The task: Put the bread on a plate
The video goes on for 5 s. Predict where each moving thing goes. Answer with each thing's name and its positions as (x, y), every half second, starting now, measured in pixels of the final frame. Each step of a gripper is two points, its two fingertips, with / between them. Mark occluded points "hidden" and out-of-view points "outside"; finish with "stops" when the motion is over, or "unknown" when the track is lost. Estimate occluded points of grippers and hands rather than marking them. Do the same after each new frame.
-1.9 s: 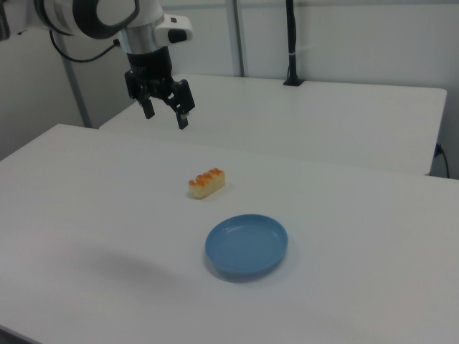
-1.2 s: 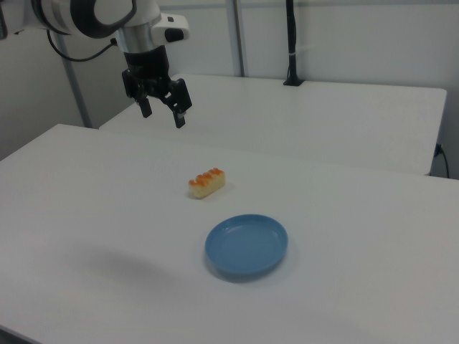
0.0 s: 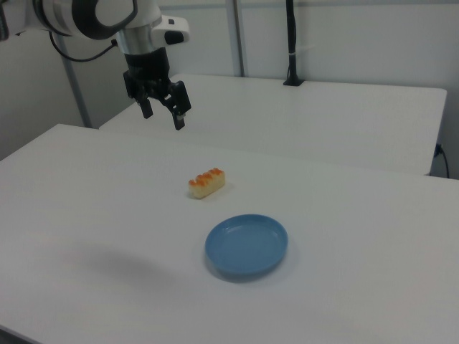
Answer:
toasted bread roll: (207, 183) (207, 183) (207, 183) (207, 183) (207, 183) (207, 183) (207, 183) (207, 183) (208, 183) (208, 183) (207, 169)
gripper: (180, 127)/(151, 117) (180, 128)/(152, 117) (182, 135)/(156, 124) (186, 139)/(162, 129) (194, 143)/(173, 134) (205, 160)/(185, 151) (213, 180)/(194, 171) (210, 189)/(193, 180) (211, 193)/(195, 185) (207, 192)/(198, 188) (207, 187)/(198, 183)

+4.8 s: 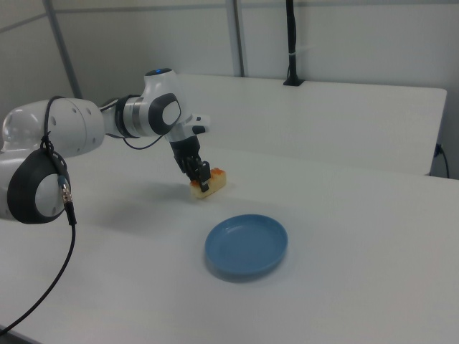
toasted bread roll: (208, 183) (206, 155) (204, 127) (212, 136) (225, 165) (238, 193) (241, 210) (243, 225) (244, 239) stops
gripper: (207, 192)/(198, 187) (208, 183)/(200, 179) (204, 135)/(195, 132) (199, 124)/(187, 121) (206, 153)/(193, 149) (237, 197)/(224, 194) (247, 228)/(234, 224) (249, 242)/(233, 237) (254, 239)/(227, 230) (240, 184)/(213, 177) (171, 121)/(142, 116)

